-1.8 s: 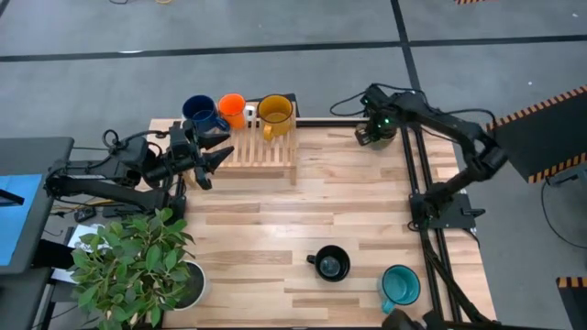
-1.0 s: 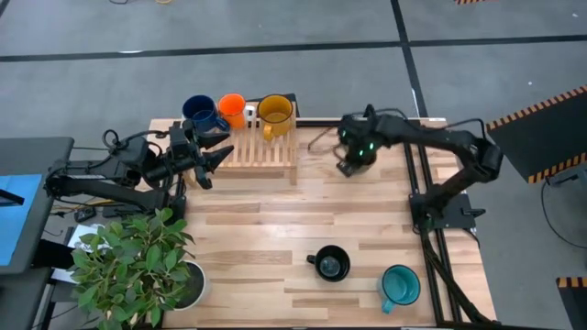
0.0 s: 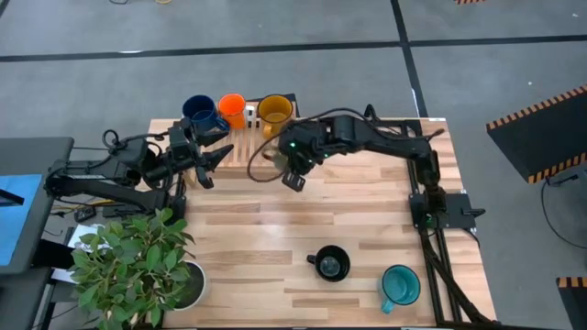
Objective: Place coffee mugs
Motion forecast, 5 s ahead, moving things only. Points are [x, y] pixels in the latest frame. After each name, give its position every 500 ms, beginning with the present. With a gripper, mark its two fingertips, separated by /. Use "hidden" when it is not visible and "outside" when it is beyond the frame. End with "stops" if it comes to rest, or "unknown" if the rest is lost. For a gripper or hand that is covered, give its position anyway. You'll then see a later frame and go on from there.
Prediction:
olive green mug: [281, 156] [278, 148] [277, 144] stops
black mug: [331, 263] [331, 263] [331, 263] [331, 263] [331, 263] [331, 263] [331, 263] [305, 257] [271, 240] [271, 241] [267, 238]
robot's left gripper: [228, 132]/[233, 144] [228, 132]/[233, 144] [230, 133]/[235, 144] [240, 138]/[245, 149] [242, 153]/[244, 163] [244, 159]/[245, 170] [243, 190]/[242, 201] [249, 217]/[248, 229] [258, 222]/[256, 234] [257, 221]/[259, 231] [261, 229]/[264, 235]
robot's right gripper: [289, 165]/[290, 163] [286, 158]/[287, 156] [279, 155]/[282, 148] [276, 147]/[279, 141] [314, 183]/[315, 176] [363, 247]/[365, 242] [355, 271]/[355, 271] [323, 271]/[323, 271] [303, 241]/[303, 241] [337, 230]/[337, 228] [341, 227]/[341, 225]

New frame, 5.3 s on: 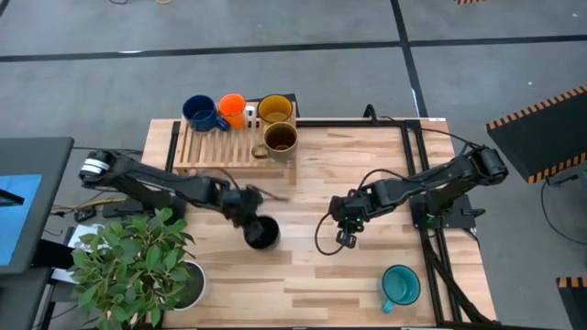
black mug: [261, 233] [234, 179] [234, 164] [235, 150] [235, 144] stops
teal mug: [398, 287] [398, 287] [398, 287] [398, 287] [398, 287] [398, 287] [398, 287] [398, 287] [398, 287] [364, 260] [308, 229]
robot's left gripper: [259, 222]/[259, 222] [226, 168]/[226, 168] [219, 139]/[219, 140] [223, 135]/[224, 136] [225, 131]/[227, 132] [222, 127]/[226, 129] [218, 118]/[224, 123] [214, 106]/[218, 114] [234, 108]/[237, 117] [235, 110]/[238, 119] [237, 113]/[238, 121]
robot's right gripper: [338, 228]/[339, 226] [335, 224]/[335, 222] [332, 224]/[333, 222] [330, 222]/[331, 220] [327, 221]/[328, 219] [327, 219]/[327, 217] [338, 217]/[339, 215] [398, 273]/[398, 273] [394, 283]/[394, 283] [355, 253]/[355, 253] [299, 222]/[299, 222]

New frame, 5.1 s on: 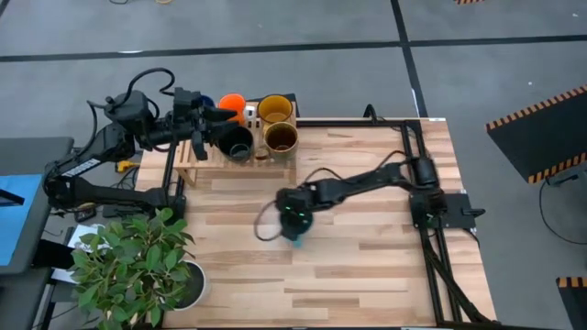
teal mug: [296, 223] [290, 221] [284, 219] [280, 218] [280, 218] [266, 211] [233, 141] [206, 130] [193, 138] [194, 141] [195, 143]
robot's left gripper: [237, 112]/[238, 121] [240, 129]/[241, 138] [259, 203]/[257, 214] [272, 223]/[267, 232] [273, 230]/[272, 231] [260, 220]/[260, 220] [225, 149]/[225, 149] [201, 138]/[201, 138] [189, 145]/[189, 145] [193, 149]/[193, 149] [199, 150]/[199, 150]
robot's right gripper: [286, 221]/[286, 221] [294, 213]/[294, 213] [343, 209]/[343, 209] [343, 205]/[343, 205] [343, 205]/[343, 205] [341, 204]/[341, 203] [337, 197]/[338, 197] stops

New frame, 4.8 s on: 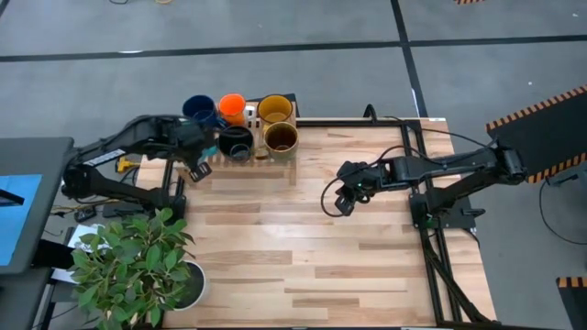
robot's left gripper: [197, 150]/[197, 150] [200, 147]/[201, 148] [201, 149]/[203, 154] [209, 130]/[213, 137] [251, 154]/[251, 158] [242, 180]/[242, 180] [231, 190]/[231, 190] [223, 188]/[223, 188] [231, 195]/[231, 195] stops
robot's right gripper: [336, 193]/[336, 193] [335, 193]/[335, 193] [334, 193]/[334, 193] [334, 193]/[334, 193] [339, 190]/[339, 190] [339, 191]/[339, 191] [338, 201]/[338, 201] [350, 202]/[350, 202] [363, 194]/[363, 194] [368, 203]/[368, 203] [369, 203]/[368, 202]

